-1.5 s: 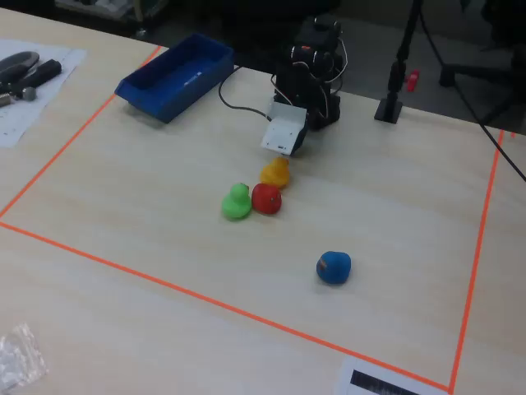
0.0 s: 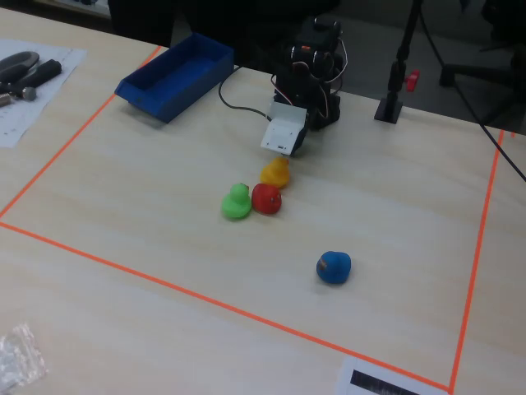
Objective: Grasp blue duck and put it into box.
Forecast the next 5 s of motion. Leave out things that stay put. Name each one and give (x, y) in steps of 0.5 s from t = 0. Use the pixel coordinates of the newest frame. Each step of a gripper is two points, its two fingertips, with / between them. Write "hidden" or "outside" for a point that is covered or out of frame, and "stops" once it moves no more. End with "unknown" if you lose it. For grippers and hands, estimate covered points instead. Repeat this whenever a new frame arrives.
gripper: (286, 156)/(286, 156) (286, 156)/(286, 156) (285, 155)/(285, 155) (298, 130)/(302, 130) (334, 168)/(358, 167) (348, 195)/(373, 192) (334, 228)/(370, 226) (322, 260)/(362, 260) (306, 271)/(345, 273) (307, 270)/(343, 272) (317, 271)/(328, 271)

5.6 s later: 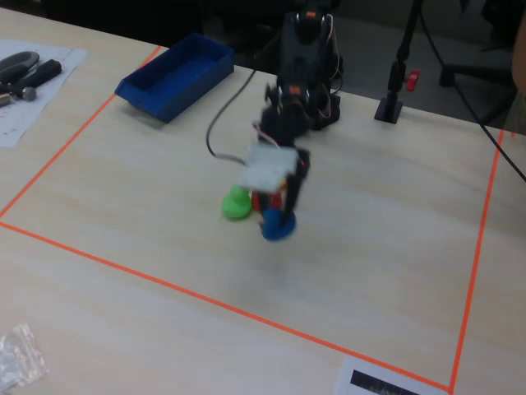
blue duck: (278, 224) (173, 73) (160, 20) (180, 35) (196, 60) (197, 67) stops
gripper: (270, 228)/(276, 229) (168, 72)/(169, 74) (160, 16)/(158, 18) (184, 35)/(183, 37) (194, 51)/(192, 54) (195, 56)/(191, 64) (136, 28)/(136, 28) (244, 127)/(244, 127) (282, 158)/(282, 158) (286, 157)/(286, 157) (287, 157)/(288, 157)

